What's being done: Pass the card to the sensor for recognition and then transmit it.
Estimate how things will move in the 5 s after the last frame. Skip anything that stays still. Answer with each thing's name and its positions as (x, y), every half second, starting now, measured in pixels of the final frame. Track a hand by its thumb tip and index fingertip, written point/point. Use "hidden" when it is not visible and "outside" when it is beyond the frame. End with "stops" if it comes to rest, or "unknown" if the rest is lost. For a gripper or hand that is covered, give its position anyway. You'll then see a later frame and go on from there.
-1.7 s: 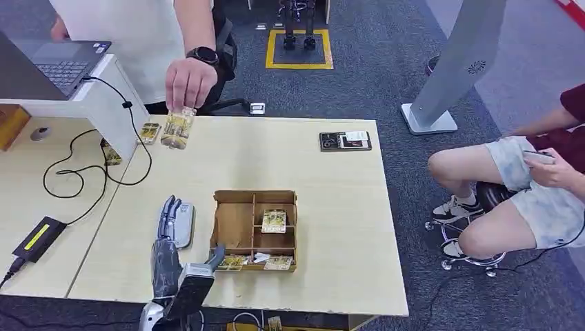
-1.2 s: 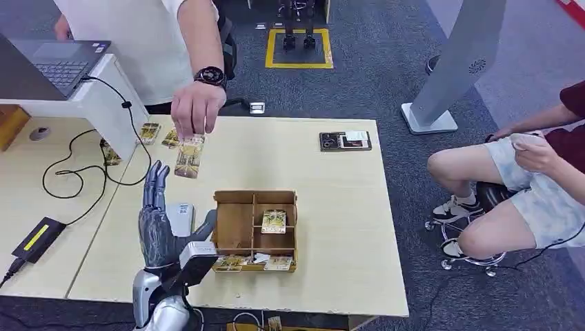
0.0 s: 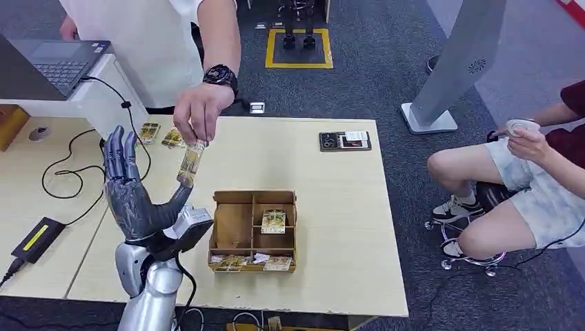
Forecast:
yellow picture card: (191, 163) (166, 165) (149, 167) (148, 168) (148, 173) (153, 193) (161, 211) (174, 222) (189, 235) (193, 235) (191, 228)
robot hand: (187, 183)/(133, 133) (168, 173)/(148, 151) (154, 167)/(155, 161) (153, 167)/(155, 161) (154, 172)/(156, 165) (159, 194)/(161, 187) (157, 215)/(159, 209) (166, 227)/(166, 220) (182, 238)/(180, 230) (186, 239)/(184, 231) (184, 233)/(181, 224)
standing person's right-side hand with watch: (197, 137)/(191, 144) (182, 138)/(185, 144) (200, 137)/(194, 144) (190, 120)/(197, 128) (178, 103)/(191, 112) (162, 88)/(171, 98) (147, 87)/(154, 95) stops
standing person's left-side hand: (76, 35)/(69, 42) (78, 35)/(71, 42) (79, 35)/(71, 42) (41, 37)/(30, 39) (18, 38)/(5, 38) outside outside outside outside outside outside
seated person's right-side hand with white controller: (516, 127)/(507, 134) (519, 127)/(509, 134) (518, 131)/(507, 138) (511, 156)/(502, 163) (503, 179)/(496, 184) (495, 191)/(489, 198) (492, 190)/(484, 202) (490, 189)/(481, 203) (488, 190)/(479, 203) (488, 189)/(478, 202) (495, 182)/(481, 194)

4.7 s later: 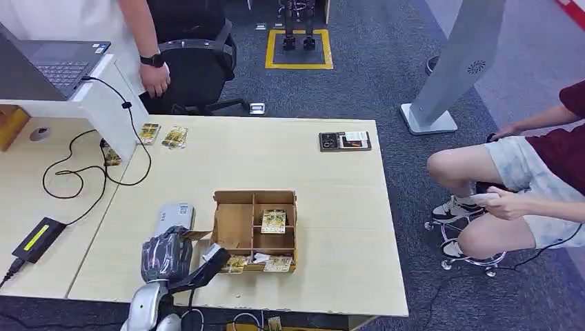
yellow picture card: (195, 235) (189, 223) (186, 208) (174, 171) (164, 138) (159, 124) (156, 121) (149, 131) stops
robot hand: (187, 239)/(186, 230) (182, 229)/(178, 220) (178, 214)/(175, 207) (167, 177)/(158, 170) (159, 147)/(141, 134) (161, 146)/(128, 105) (168, 147)/(126, 103) (179, 172)/(123, 132) (180, 212)/(125, 170) (196, 242)/(155, 198) (224, 276)/(213, 231)
standing person's right-side hand with watch: (145, 89)/(152, 98) (145, 89)/(153, 98) (163, 92)/(169, 95) (155, 103)/(164, 114) (152, 112)/(162, 128) (167, 116)/(172, 121) (164, 117)/(167, 123) (149, 124)/(155, 129) (143, 127)/(152, 134) (141, 124)/(151, 133) (142, 119)/(153, 129)
seated person's right-side hand with white controller: (489, 188)/(478, 202) (498, 177)/(484, 189) (494, 153)/(480, 162) (489, 131)/(472, 143) (486, 112)/(467, 126) (493, 103)/(472, 116) (513, 115)/(490, 127) (555, 145)/(529, 153) (576, 160)/(552, 168) (571, 160)/(552, 168) (555, 156)/(540, 165)

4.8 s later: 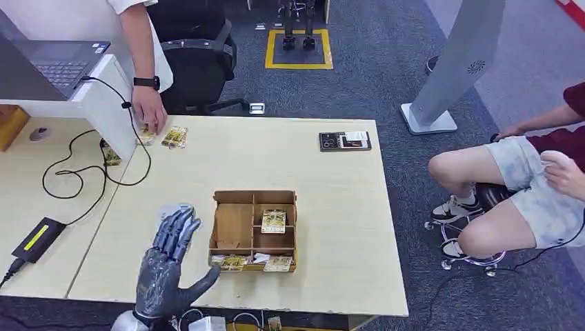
yellow picture card: (231, 262) (231, 262) (231, 262) (231, 262) (231, 262) (231, 262) hidden hidden (221, 228) (212, 184) (204, 139)
robot hand: (217, 267)/(197, 221) (235, 290)/(236, 245) (240, 292)/(246, 247) (239, 280)/(245, 236) (239, 273)/(245, 229) (238, 272)/(244, 241) (234, 264)/(238, 253) (231, 250)/(233, 241) (226, 230)/(227, 222) (215, 185)/(216, 176) (205, 139)/(205, 131)
standing person's right-side hand with watch: (140, 122)/(151, 132) (146, 114)/(155, 124) (152, 108)/(159, 116) (155, 104)/(160, 113) (157, 103)/(162, 112) (159, 102)/(164, 111) (160, 102)/(165, 111) (160, 103)/(165, 111) (163, 102)/(168, 112) (178, 97)/(188, 117) (194, 93)/(208, 122)
seated person's right-side hand with white controller: (559, 157)/(544, 167) (547, 154)/(533, 161) (533, 158)/(521, 164) (527, 161)/(516, 167) (526, 163)/(515, 168) (525, 164)/(514, 170) (527, 157)/(515, 164) (528, 139)/(518, 147) (527, 122)/(516, 131) (513, 103)/(501, 113) (499, 84)/(486, 96)

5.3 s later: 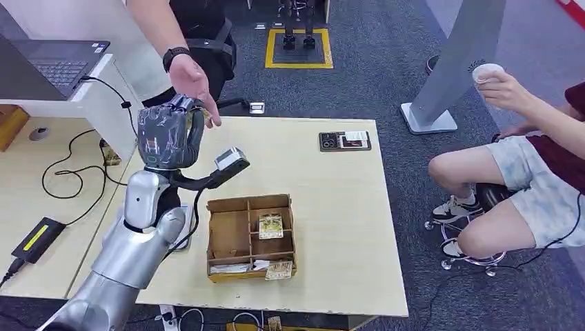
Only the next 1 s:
standing person's right-side hand with watch: (203, 90)/(219, 124) (203, 92)/(216, 119) (203, 93)/(213, 113)
seated person's right-side hand with white controller: (491, 73)/(477, 85) (499, 76)/(487, 87) (507, 78)/(496, 88)

